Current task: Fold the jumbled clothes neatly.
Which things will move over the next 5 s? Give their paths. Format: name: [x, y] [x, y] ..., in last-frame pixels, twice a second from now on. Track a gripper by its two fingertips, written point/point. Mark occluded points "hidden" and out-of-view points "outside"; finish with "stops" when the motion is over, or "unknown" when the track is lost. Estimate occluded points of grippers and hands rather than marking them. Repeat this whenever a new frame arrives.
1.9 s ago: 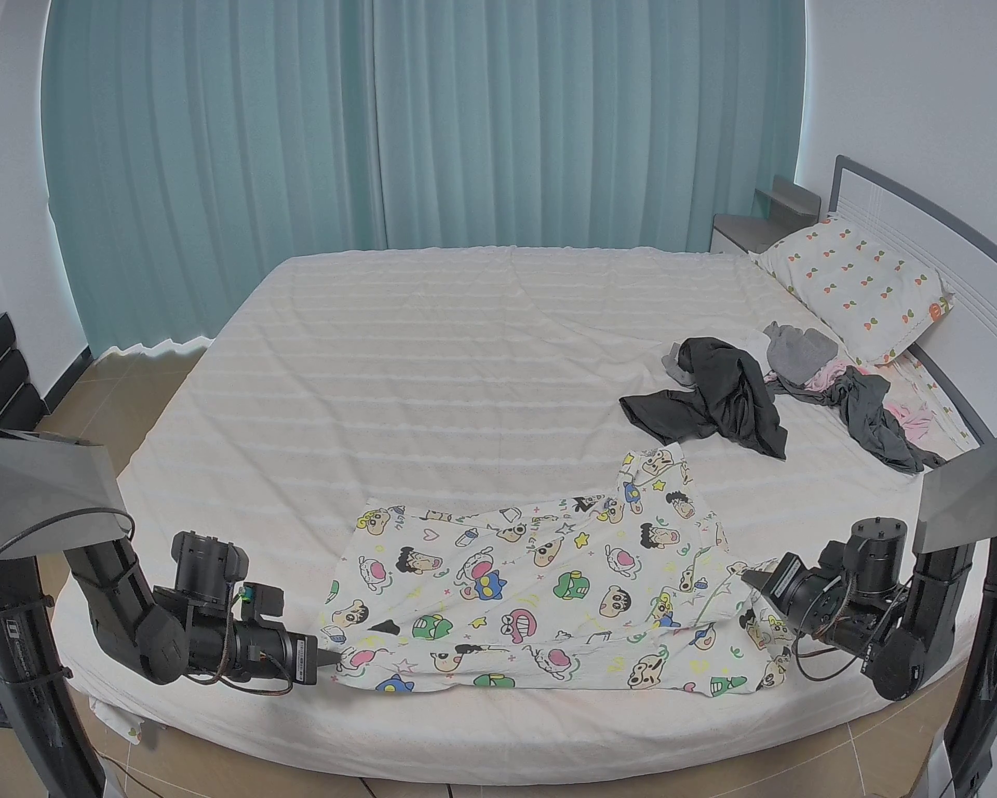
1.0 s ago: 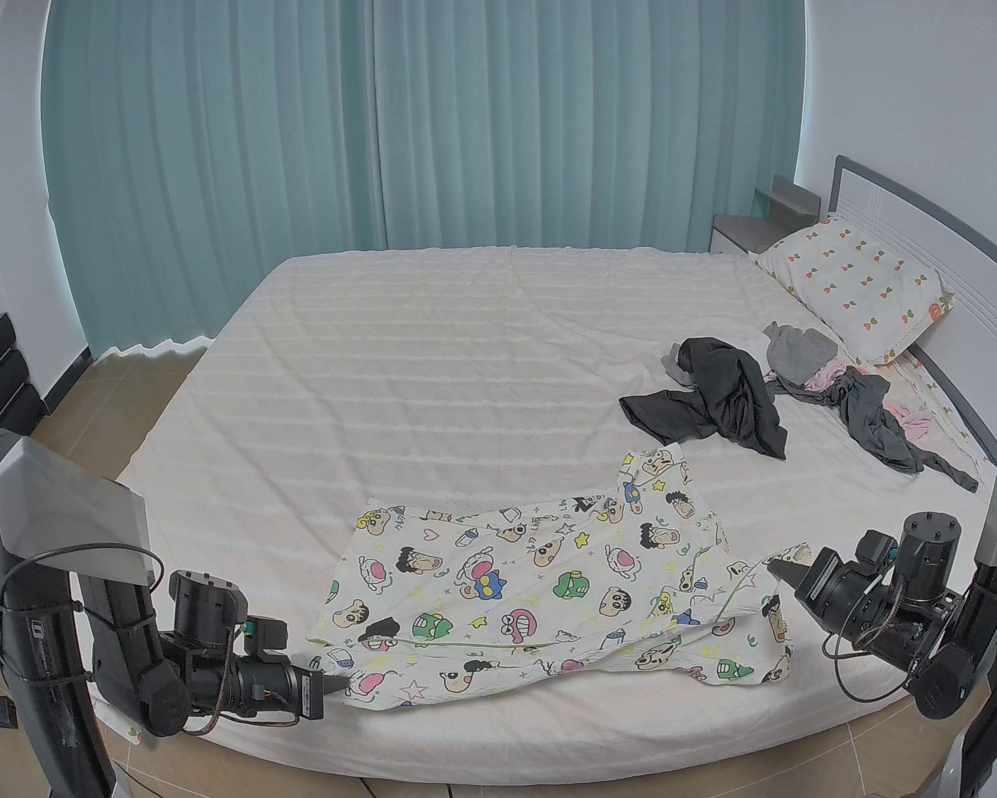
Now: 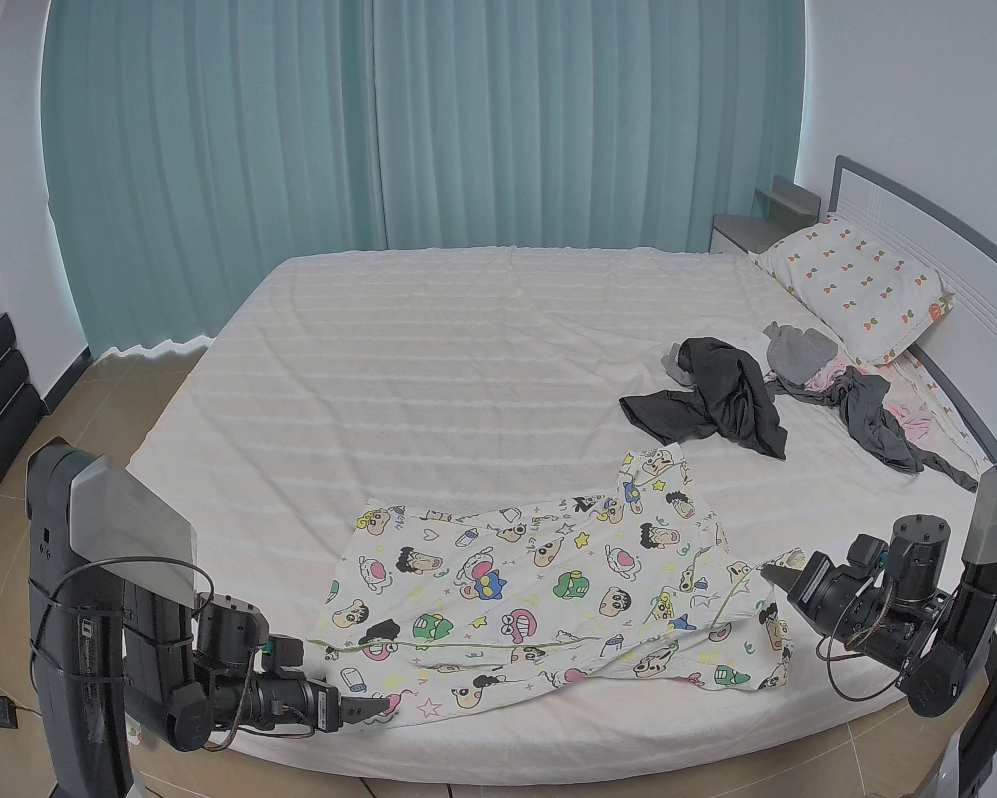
white cartoon-print shirt: [548, 597] [548, 597] [549, 595] [552, 588] [557, 579] [557, 578] [553, 584] stops
robot's left gripper: [328, 685]/[386, 702] [354, 695]/[362, 698] [343, 690]/[345, 690] [322, 666]/[325, 667] [303, 640]/[305, 640] [300, 639]/[302, 640] [303, 673]/[306, 673] [318, 635]/[320, 635] [335, 610]/[338, 610] [324, 604]/[374, 589] [317, 604]/[367, 581]
robot's right gripper: [766, 569]/[767, 571] [766, 569]/[767, 570] [768, 566]/[770, 568] [776, 558]/[778, 560] [783, 549]/[784, 551] [784, 547]/[785, 549] [780, 561]/[782, 562] [759, 561]/[761, 562] [733, 547]/[735, 549] [730, 540]/[732, 541] [728, 564]/[730, 565]

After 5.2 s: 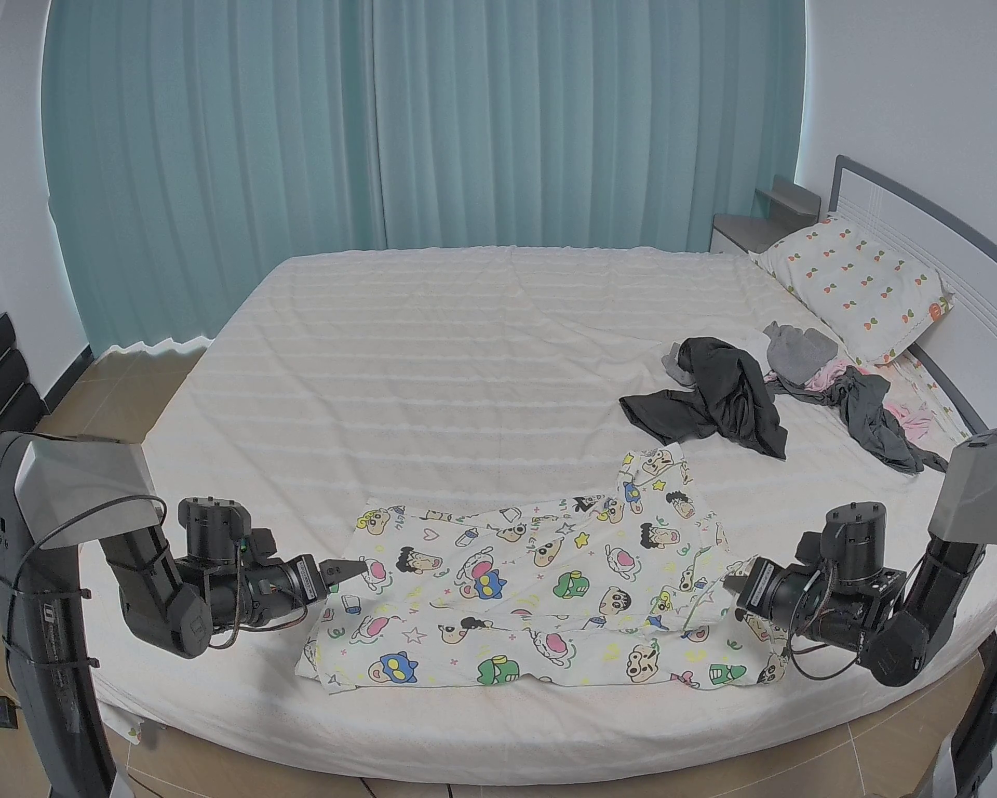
robot's left gripper: [314, 589]/[361, 568] [312, 616]/[359, 596] [313, 618]/[360, 599] [313, 617]/[360, 599] [314, 620]/[361, 602] [315, 621]/[362, 603] [315, 621]/[362, 603] [315, 621]/[362, 604] [315, 621]/[362, 603] [314, 618]/[361, 599] [317, 599]/[355, 569]
robot's right gripper: [728, 587]/[730, 588] [722, 664]/[725, 665] [699, 669]/[755, 687] [729, 647]/[785, 660] [705, 654]/[756, 668] [720, 643]/[731, 647] [734, 603]/[736, 604] [732, 570]/[734, 571] [723, 571]/[754, 590] [718, 575]/[759, 598] [660, 625]/[705, 642]

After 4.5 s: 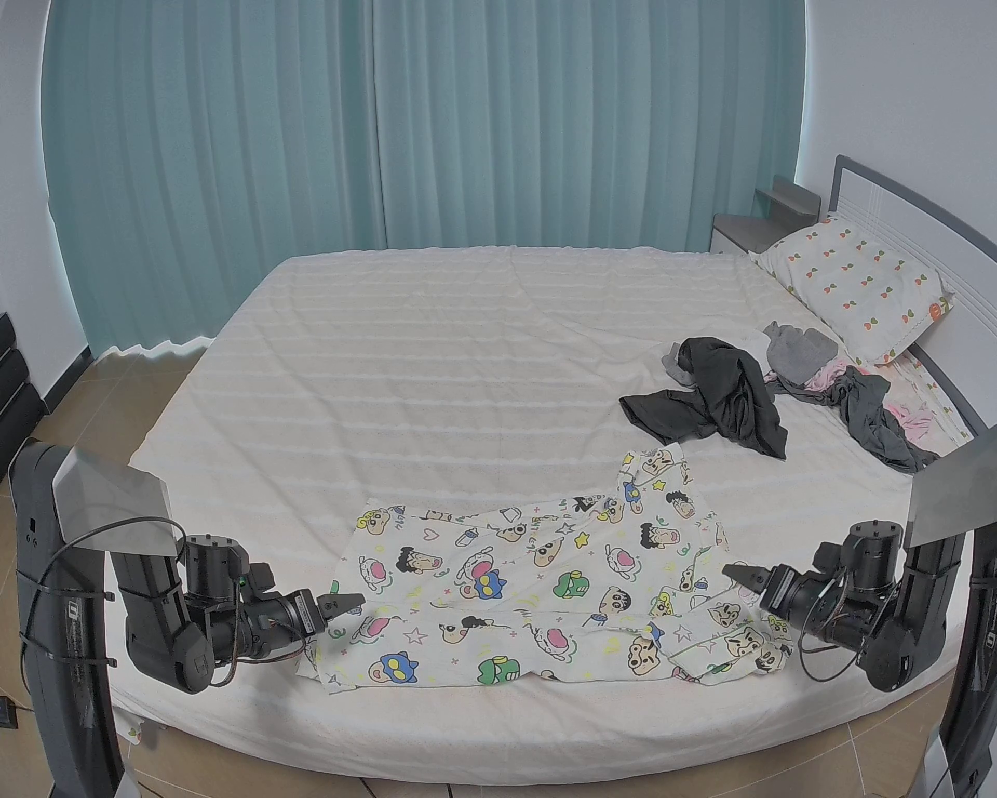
white cartoon-print shirt: [550, 591] [550, 591] [550, 591] [550, 598] [552, 620] [553, 625] [553, 629] [554, 649] [555, 661] stops
robot's left gripper: [314, 618]/[361, 599] [317, 599]/[355, 569] [316, 595]/[352, 563] [316, 579]/[344, 537] [319, 592]/[352, 558] [318, 591]/[351, 557] [319, 587]/[349, 549] [317, 582]/[347, 544] [329, 579]/[367, 550] [338, 577]/[386, 564] [360, 575]/[398, 566]
robot's right gripper: [718, 575]/[759, 598] [660, 625]/[705, 642] [658, 622]/[703, 643] [704, 578]/[740, 609] [705, 577]/[741, 609] [704, 582]/[741, 612] stops

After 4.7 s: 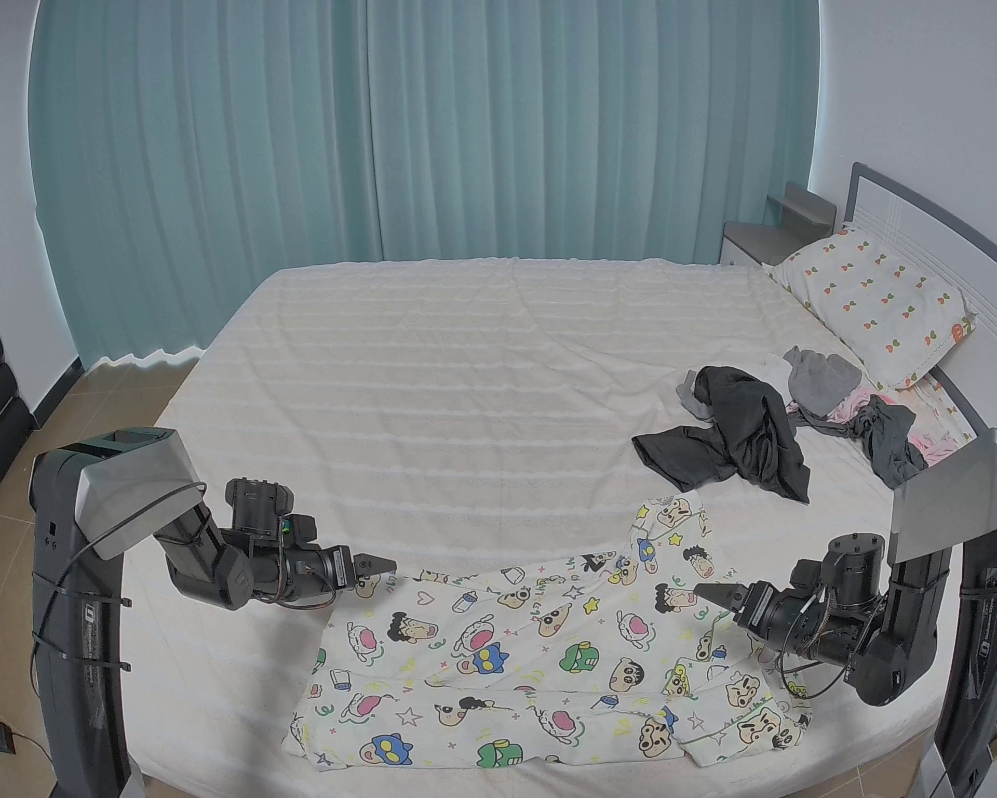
white cartoon-print shirt: [555, 661] [555, 660] [555, 659] [549, 647] stops
robot's left gripper: [345, 580]/[393, 569] [376, 571]/[382, 570] [373, 545]/[375, 544] [363, 531]/[365, 530] [355, 524]/[357, 523] [352, 522]/[354, 521] [350, 517]/[352, 516] stops
robot's right gripper: [698, 588]/[736, 616] [700, 570]/[738, 597] [686, 505]/[725, 535] [695, 517]/[735, 541] [686, 518]/[725, 540] [694, 520]/[731, 542] [680, 529]/[716, 550] [675, 527]/[712, 549] [665, 537]/[697, 556] [689, 540]/[690, 541] [699, 522]/[701, 523]

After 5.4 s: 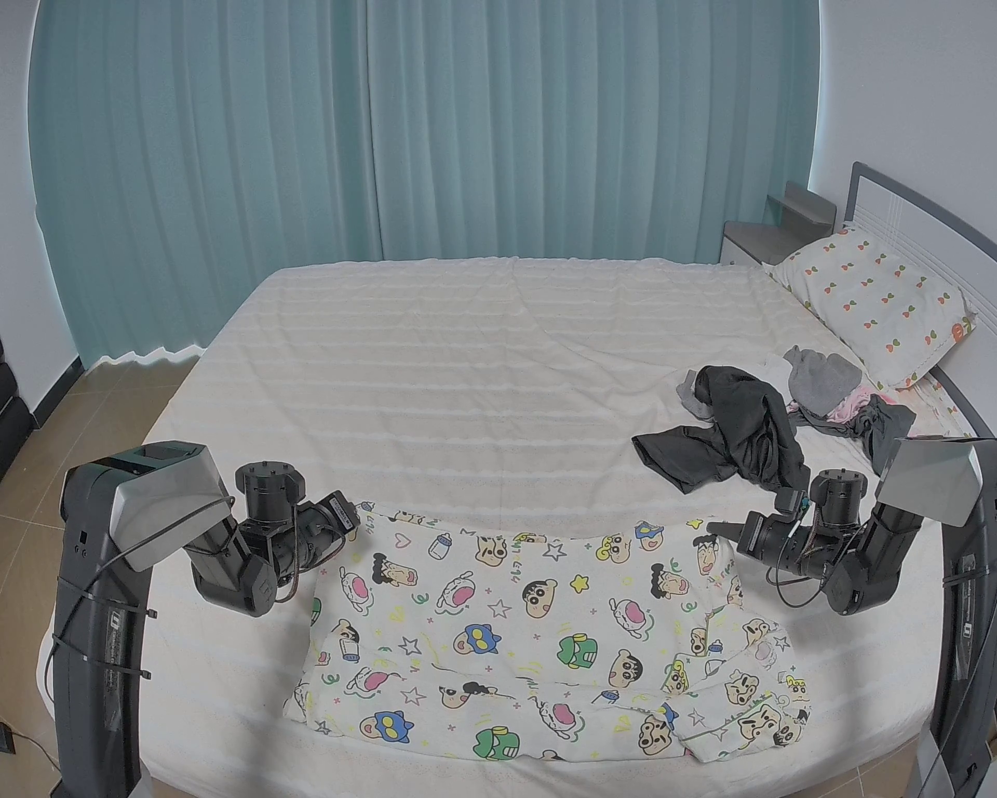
white cartoon-print shirt: [547, 642] [547, 644] [545, 654] [545, 671] [547, 679] stops
robot's left gripper: [350, 508]/[352, 507] [352, 508]/[354, 507] [342, 530]/[344, 529] [336, 573]/[339, 572] [330, 620]/[332, 620] [327, 645]/[329, 645] [287, 645]/[345, 644] [261, 620]/[298, 587] [313, 578]/[322, 514] [321, 576]/[333, 519] [322, 579]/[334, 522]
robot's right gripper: [712, 525]/[713, 526] [716, 523]/[718, 524] [722, 566]/[724, 566] [733, 604]/[735, 603] [741, 645]/[743, 644] [741, 680]/[743, 679] [725, 688]/[769, 665] [754, 629]/[799, 612] [740, 605]/[782, 599] [729, 620]/[770, 614] [748, 617]/[750, 617]

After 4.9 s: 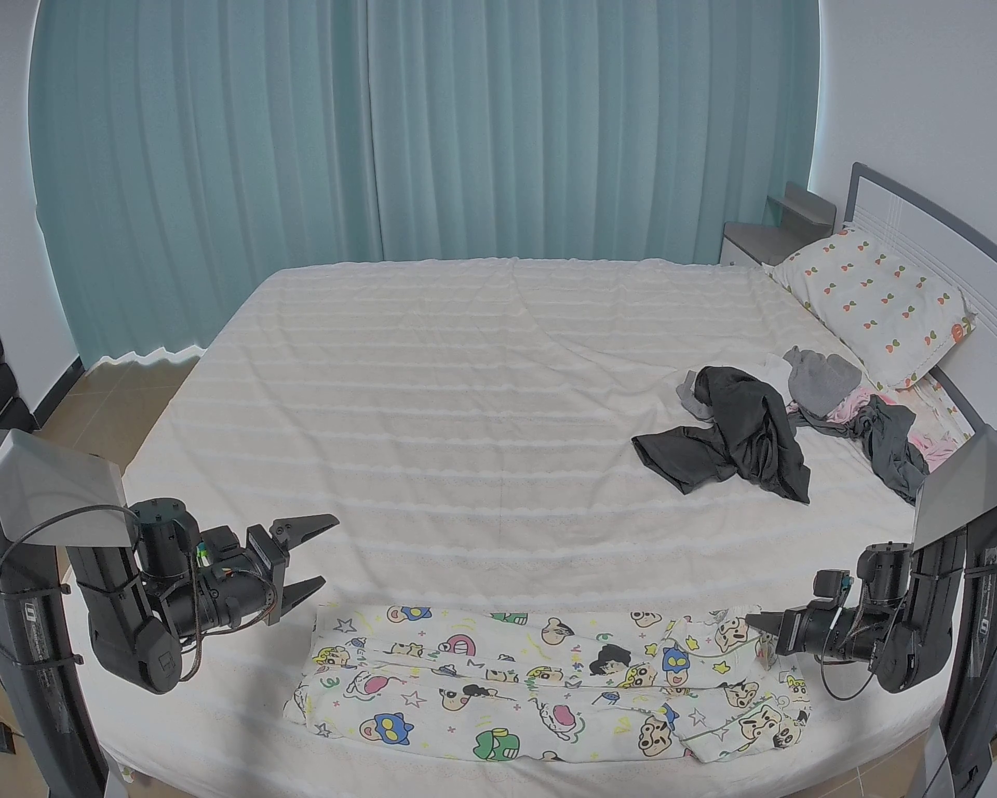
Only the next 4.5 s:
robot's left gripper: [322, 579]/[334, 522] [322, 581]/[336, 527] [324, 586]/[340, 532] [325, 587]/[340, 533] [324, 587]/[342, 536] [326, 592]/[346, 542] [327, 594]/[346, 544] [301, 593]/[343, 562] [319, 623]/[373, 605] [322, 620]/[380, 606]
robot's right gripper: [749, 616]/[751, 616] [748, 603]/[750, 603] [745, 584]/[747, 584] [728, 592]/[764, 589] [699, 624]/[745, 614] [692, 637]/[738, 631] [702, 648]/[751, 644] [708, 631]/[756, 629] [707, 637]/[755, 635] [707, 642]/[755, 639]

